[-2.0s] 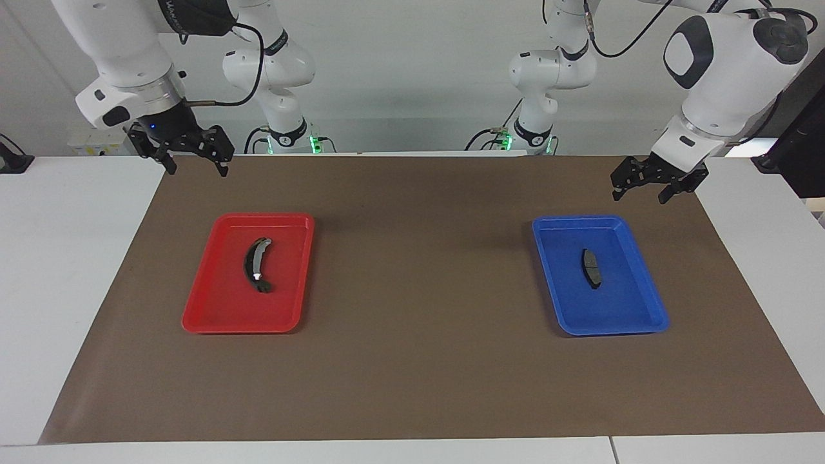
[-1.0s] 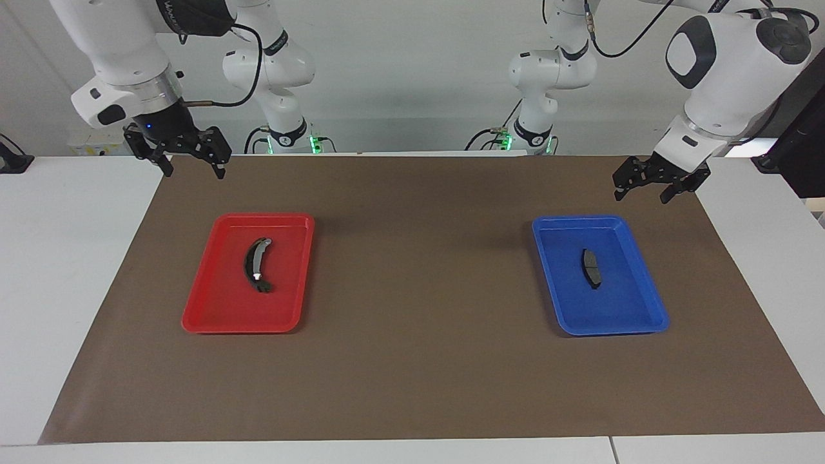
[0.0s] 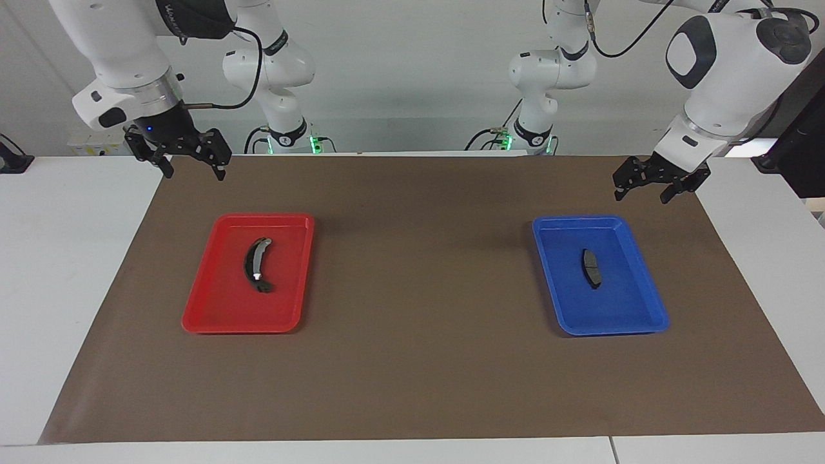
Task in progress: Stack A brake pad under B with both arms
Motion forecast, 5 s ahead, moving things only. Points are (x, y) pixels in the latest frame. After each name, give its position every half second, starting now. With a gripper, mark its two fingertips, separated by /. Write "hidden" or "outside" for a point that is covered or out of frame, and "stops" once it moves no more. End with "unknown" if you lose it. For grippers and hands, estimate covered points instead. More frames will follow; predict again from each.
curved brake shoe: (258, 264) (258, 264) (258, 264) (258, 264) (258, 264) (258, 264) (256, 264) (248, 264) (239, 262) (274, 259) (292, 258)
small dark brake pad: (590, 268) (590, 268) (590, 268) (590, 268) (590, 268) (591, 268) (595, 269) (591, 266) (488, 259) (435, 271) (429, 276)
robot's left gripper: (623, 195)/(666, 197) (623, 195)/(666, 197) (621, 203)/(663, 205) (602, 241)/(640, 242) (579, 262)/(613, 263) (580, 264)/(611, 264) (588, 266)/(602, 266) (593, 261)/(608, 262) (479, 254)/(495, 256) (425, 270)/(440, 270) (420, 274)/(442, 274)
robot's right gripper: (171, 174)/(219, 176) (171, 175)/(220, 178) (188, 198)/(233, 198) (219, 247)/(258, 247) (227, 263)/(264, 262) (236, 266)/(268, 264) (246, 267)/(262, 266) (238, 264)/(254, 264) (230, 260)/(247, 259) (266, 256)/(284, 256) (276, 255)/(293, 254)

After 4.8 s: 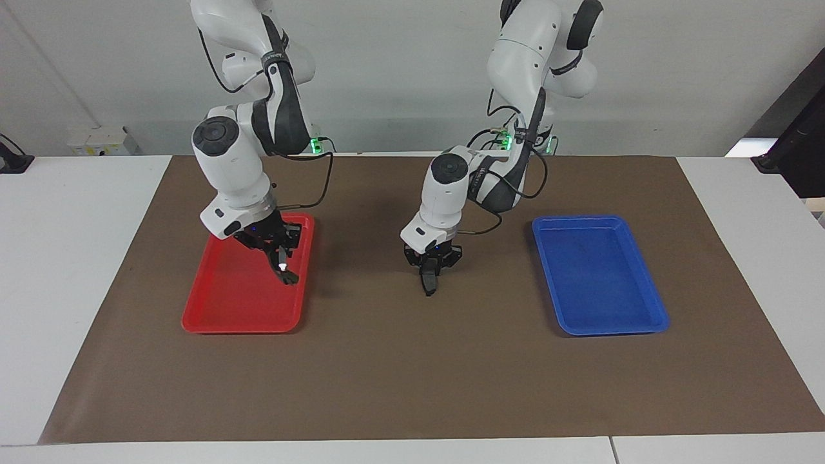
curved brake shoe: (280, 258) (314, 259) (380, 270) (421, 270) (428, 269) stops
robot's left gripper: (421, 273)/(437, 273) (443, 271)/(478, 271) (542, 250)/(582, 254) (611, 217)/(653, 223) (616, 192)/(657, 198) stops
robot's right gripper: (271, 255)/(288, 255) (297, 255)/(314, 254) (373, 264)/(390, 265) (412, 269)/(428, 270) (412, 268)/(427, 269) (412, 268)/(427, 269) (413, 269)/(428, 269) (407, 266)/(438, 267) (376, 266)/(413, 268) (256, 263)/(300, 268) (192, 212)/(238, 218)

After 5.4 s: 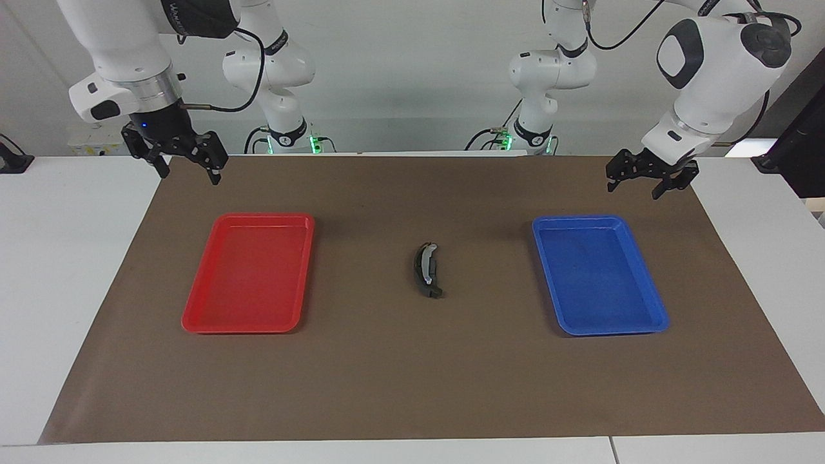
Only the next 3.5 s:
robot's right gripper: (166, 174)/(214, 181) (171, 180)/(219, 186) (177, 175)/(224, 181) (174, 169)/(220, 175) (177, 168)/(224, 174) (183, 164)/(229, 169) stops

